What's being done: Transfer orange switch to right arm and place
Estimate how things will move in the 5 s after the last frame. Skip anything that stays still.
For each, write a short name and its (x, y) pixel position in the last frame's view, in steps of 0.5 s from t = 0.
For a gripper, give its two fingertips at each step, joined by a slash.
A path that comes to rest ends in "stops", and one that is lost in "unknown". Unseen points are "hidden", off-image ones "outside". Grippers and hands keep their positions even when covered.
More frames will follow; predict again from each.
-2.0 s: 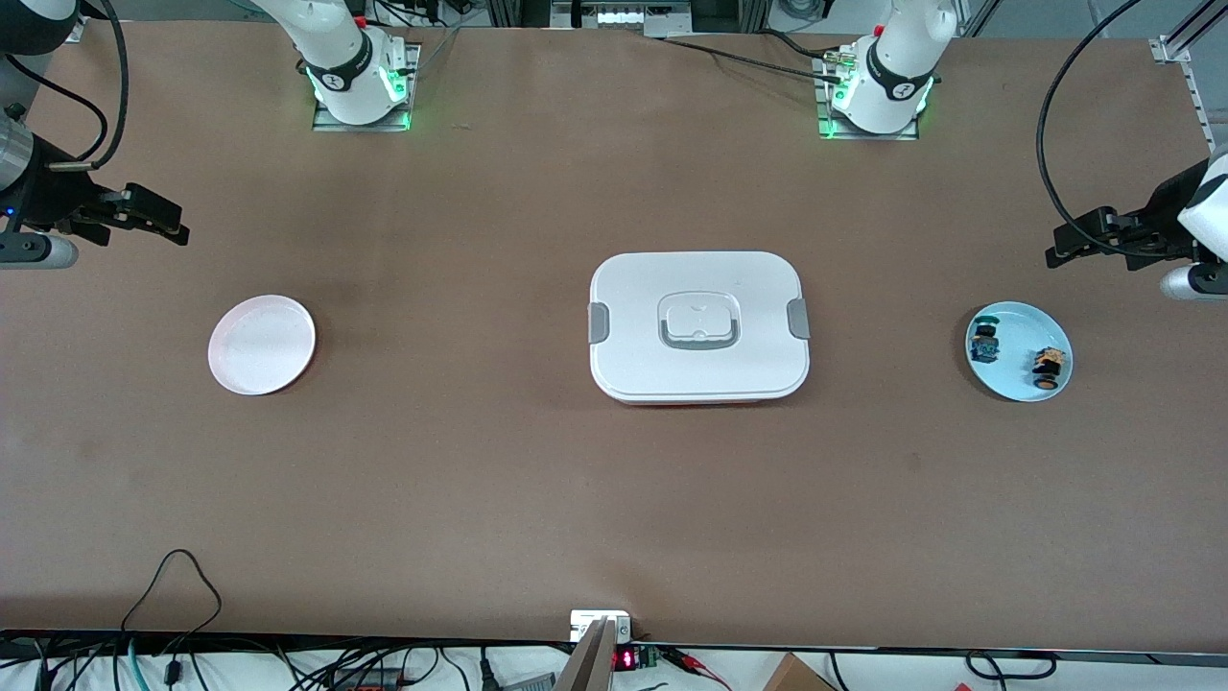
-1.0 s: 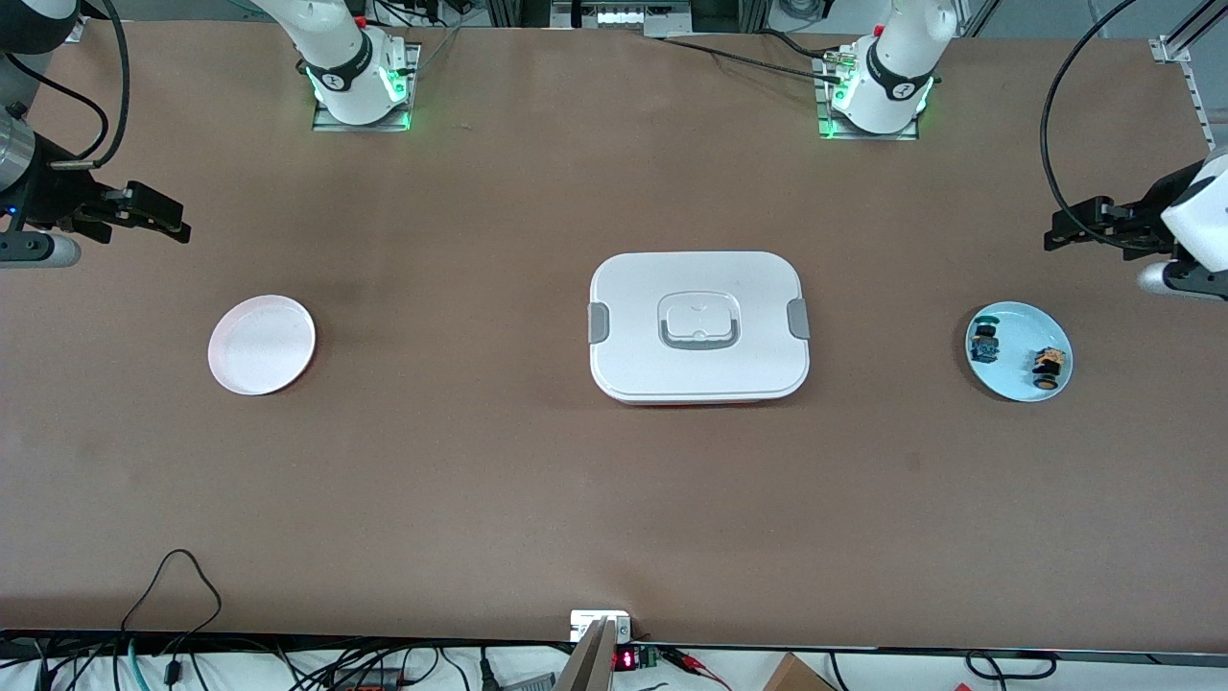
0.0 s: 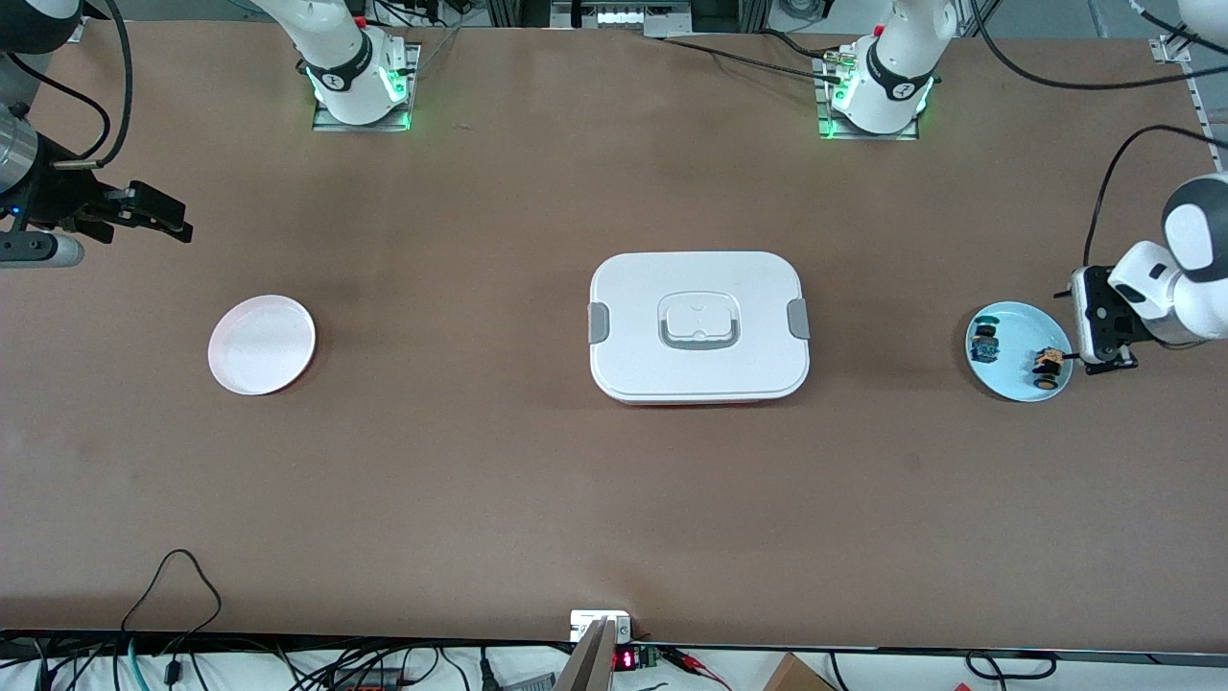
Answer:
orange and black switch: (1048, 367) (1048, 367) (1048, 367) (1048, 367) (1048, 367) (1046, 366) (1036, 356) (1018, 327) (938, 288) (824, 242) (751, 206)
robot's left gripper: (1059, 299)/(1067, 354) (1067, 325)/(1062, 374) (1061, 339)/(1055, 386) (1056, 345)/(1051, 391) (1054, 348)/(1050, 394) (1053, 356)/(1050, 393) (1047, 349)/(1043, 384) (1041, 315)/(1035, 355) (948, 264)/(938, 311) (820, 221)/(801, 276) (750, 169)/(736, 229)
robot's right gripper: (112, 232)/(185, 232) (113, 232)/(186, 232) (114, 232)/(187, 232) (115, 232)/(187, 232) (115, 232)/(187, 232) (115, 232)/(187, 232) (115, 232)/(187, 232) (114, 232)/(187, 232) (115, 233)/(188, 233) (157, 234)/(220, 229) (263, 227)/(300, 210)

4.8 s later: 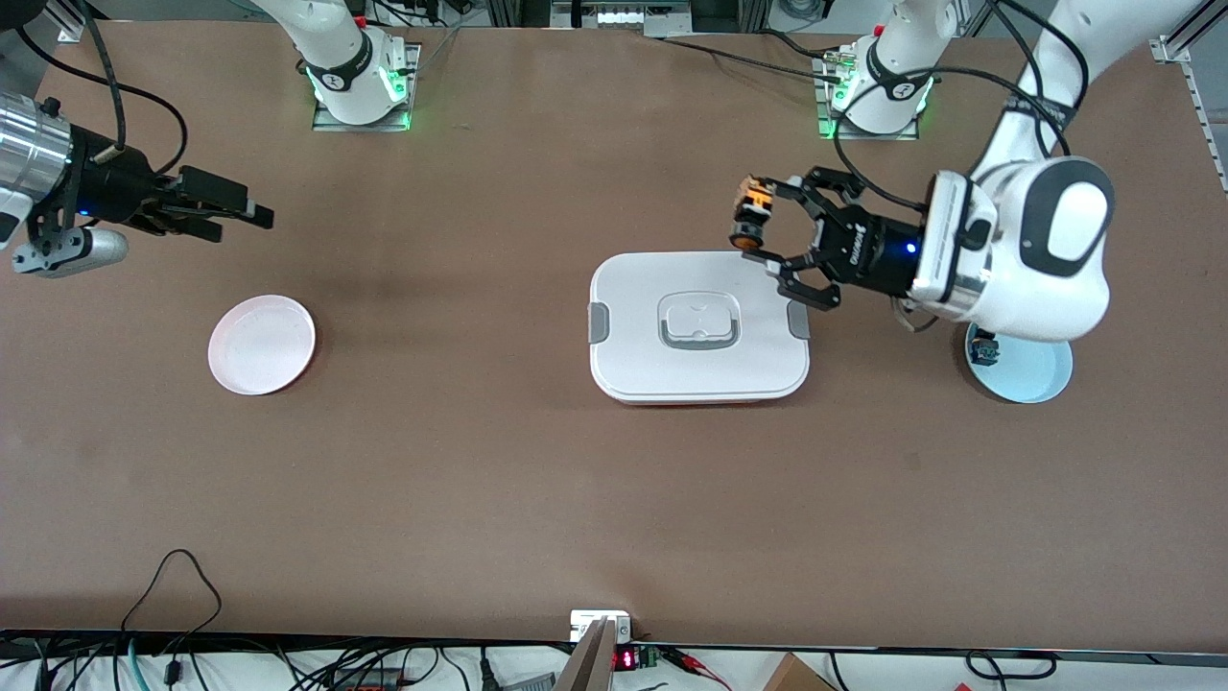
orange and black switch: (752, 213) (749, 195) (745, 178) (743, 163) stops
robot's left gripper: (763, 188)/(748, 248) (751, 147)/(738, 208) (751, 136)/(741, 196) stops
robot's right gripper: (221, 231)/(269, 218) (332, 230)/(345, 213) (435, 215)/(425, 205) (547, 195)/(545, 184) (616, 185)/(619, 169) (691, 169)/(708, 152) (718, 167)/(740, 147) (730, 172)/(755, 146) (733, 169)/(759, 142) (741, 174)/(761, 146) (749, 174)/(761, 157)

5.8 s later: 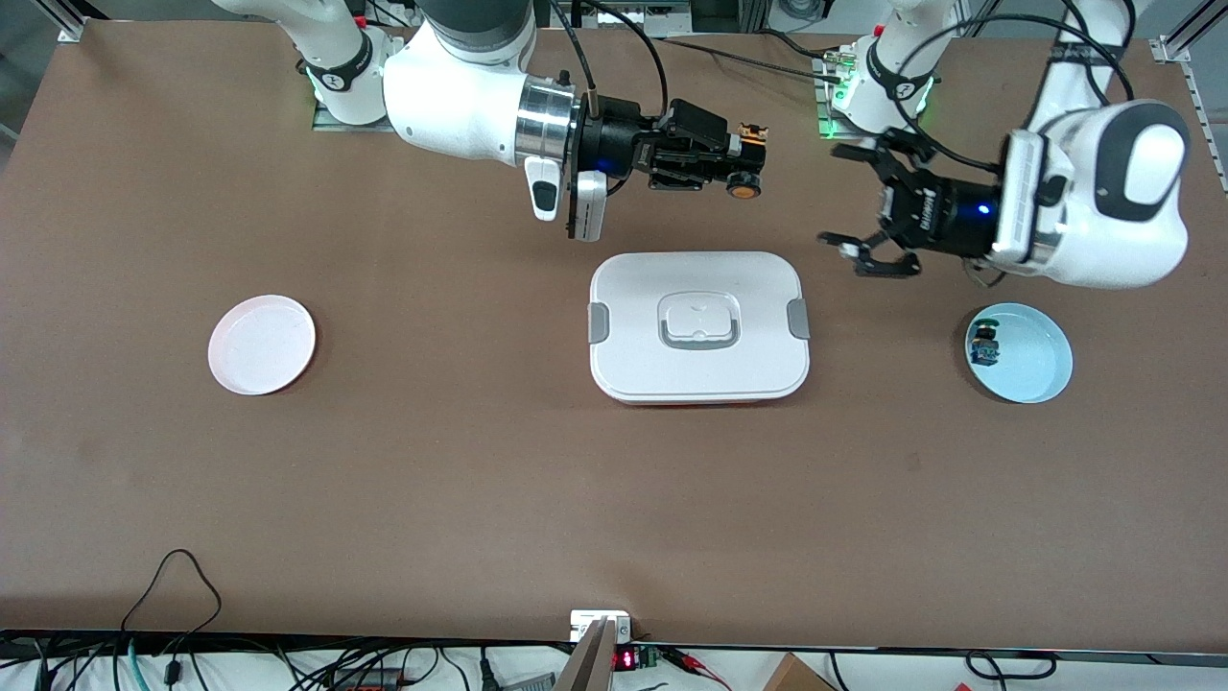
orange and black switch: (746, 161) (696, 181) (645, 200) (585, 219) (481, 228) (389, 225) (306, 238) (267, 272) hidden hidden hidden
robot's left gripper: (838, 156)/(826, 235) (1021, 211)/(1017, 282) (1151, 231)/(1164, 296) (1176, 249)/(1213, 315) (1089, 232)/(1155, 283) (1116, 282)/(1203, 321) (1105, 281)/(1194, 315) (1114, 276)/(1201, 285) (1093, 256)/(1167, 246) (1080, 248)/(1151, 232) (1068, 252)/(1138, 238)
robot's right gripper: (751, 173)/(763, 155) (737, 182)/(749, 163) (680, 208)/(688, 189) (596, 227)/(597, 211) (491, 232)/(493, 218) (388, 230)/(401, 216) (291, 246)/(310, 229) (251, 295)/(264, 273) (235, 325)/(241, 301) (230, 341)/(233, 319) (247, 347)/(249, 326)

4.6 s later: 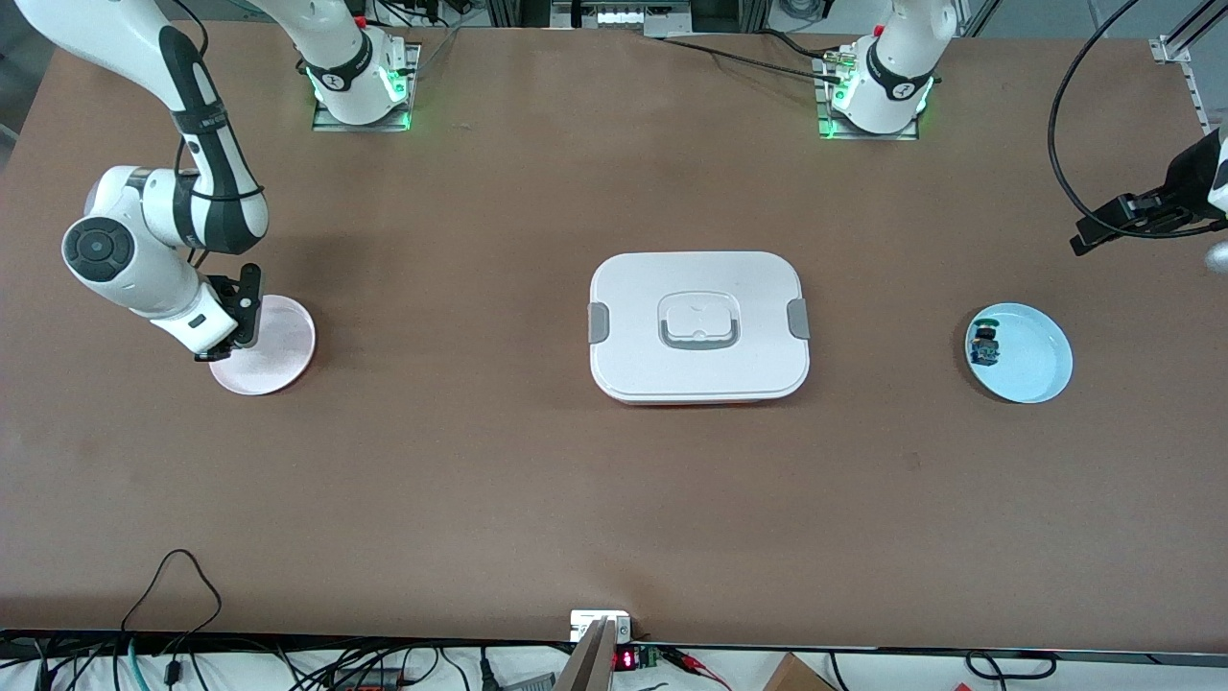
robot's left gripper: (1077, 248)/(1148, 233) (1065, 253)/(1135, 239) (1034, 259)/(1104, 249) (1034, 262)/(1105, 251) (1037, 264)/(1107, 253) stops
robot's right gripper: (231, 342)/(234, 320) (249, 346)/(251, 325) (272, 343)/(275, 322) (265, 343)/(268, 322) (253, 359)/(264, 315) (224, 368)/(243, 317) (193, 359)/(231, 306) (211, 288)/(266, 263) (186, 248)/(248, 239) (104, 259)/(179, 259) (74, 257)/(153, 260)

